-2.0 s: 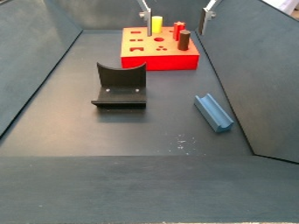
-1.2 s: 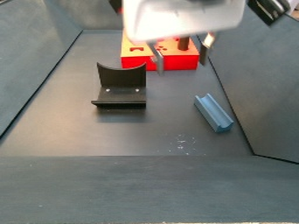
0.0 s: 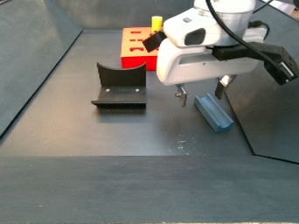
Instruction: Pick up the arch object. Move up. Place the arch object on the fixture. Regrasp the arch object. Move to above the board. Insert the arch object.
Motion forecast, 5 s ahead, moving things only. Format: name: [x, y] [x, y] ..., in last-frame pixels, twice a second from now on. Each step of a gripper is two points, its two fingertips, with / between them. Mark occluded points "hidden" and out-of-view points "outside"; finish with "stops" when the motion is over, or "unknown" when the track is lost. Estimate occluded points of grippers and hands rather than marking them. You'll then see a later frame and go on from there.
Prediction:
blue arch block: [214, 113] [214, 113] [214, 113] [211, 115] [202, 120] [194, 125] [194, 124] [194, 122] [196, 116] [198, 104] [201, 90]
gripper: [184, 104]/[215, 98] [191, 110]/[221, 103] [192, 111]/[222, 104] [183, 112]/[214, 106] [167, 118]/[198, 111] [173, 116]/[192, 112] [173, 117]/[187, 114] [175, 117]/[189, 114] [176, 108]/[190, 105] [177, 95]/[192, 93] [178, 81]/[194, 79]

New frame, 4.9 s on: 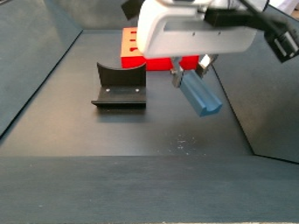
blue arch block: [200, 93] [206, 76] [198, 64] [181, 55] [164, 46] [147, 42] [131, 35] [124, 37] [122, 47] [122, 58] [121, 80]
gripper: [178, 84]/[194, 82] [180, 69]/[197, 67] [184, 46]/[203, 45] [172, 40]/[191, 40] [152, 39]/[170, 39] [138, 39]/[156, 38] [121, 25]/[139, 26] [111, 21]/[129, 22] [111, 20]/[129, 21] [113, 46]/[129, 45] [113, 68]/[128, 67]

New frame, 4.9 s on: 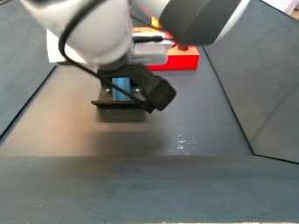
gripper: [113, 67]/[128, 66] [113, 68]/[127, 68] [100, 58]/[135, 58] [95, 31]/[134, 31] [97, 6]/[135, 4] [98, 7]/[136, 4] [98, 10]/[137, 5] [97, 10]/[137, 6] [97, 8]/[139, 6] [97, 6]/[139, 4] [101, 25]/[141, 21]

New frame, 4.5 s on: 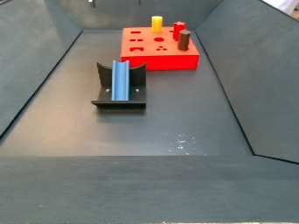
blue arch block: [121, 81] [121, 81] [121, 81] [121, 81] [121, 81] [121, 76] [115, 47] [108, 21] [103, 2] hidden hidden
gripper: [97, 6]/[139, 4] [101, 25]/[141, 21] [106, 55]/[142, 51] [107, 74]/[141, 71] [106, 76]/[139, 73] [113, 69]/[129, 68] [107, 42]/[124, 40] [99, 12]/[118, 11] outside outside outside

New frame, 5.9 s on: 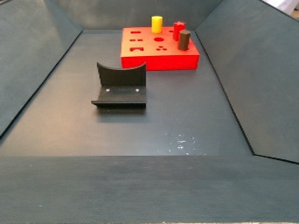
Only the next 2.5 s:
blue arch block: hidden hidden [155, 3] [145, 10] [141, 20] [137, 30]
gripper: outside outside outside [132, 3]/[146, 2] [124, 24]/[138, 23] [129, 26]/[142, 25]

